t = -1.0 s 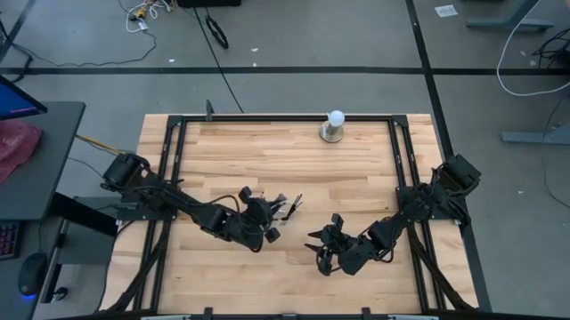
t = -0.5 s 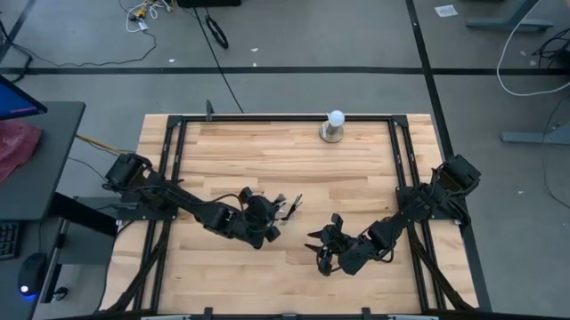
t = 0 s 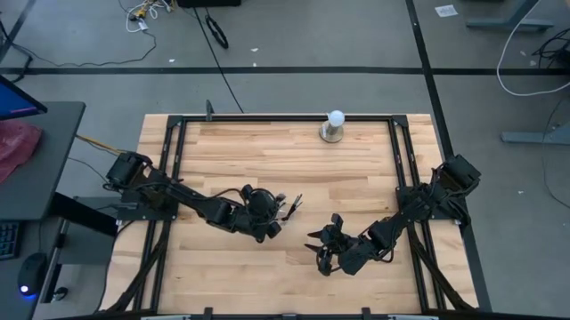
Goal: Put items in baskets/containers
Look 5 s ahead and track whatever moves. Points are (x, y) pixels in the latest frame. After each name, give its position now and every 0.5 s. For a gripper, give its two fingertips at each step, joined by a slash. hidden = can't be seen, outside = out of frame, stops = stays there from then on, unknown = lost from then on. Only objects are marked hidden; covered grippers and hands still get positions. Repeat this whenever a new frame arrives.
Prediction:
robot's left gripper: (277, 203)/(279, 205) (276, 199)/(280, 205) (257, 185)/(259, 189) (222, 172)/(222, 172) (215, 179)/(215, 179) (218, 184)/(218, 184) (219, 184)/(219, 184) (219, 184)/(219, 185) (220, 185)/(220, 185) (220, 193)/(220, 193) (221, 197)/(221, 197)
robot's right gripper: (304, 245)/(307, 235) (304, 245)/(307, 235) (305, 244)/(308, 235) (305, 244)/(308, 235) (303, 247)/(306, 237) (319, 232)/(319, 226) (344, 196)/(343, 196) (355, 193)/(355, 193) stops

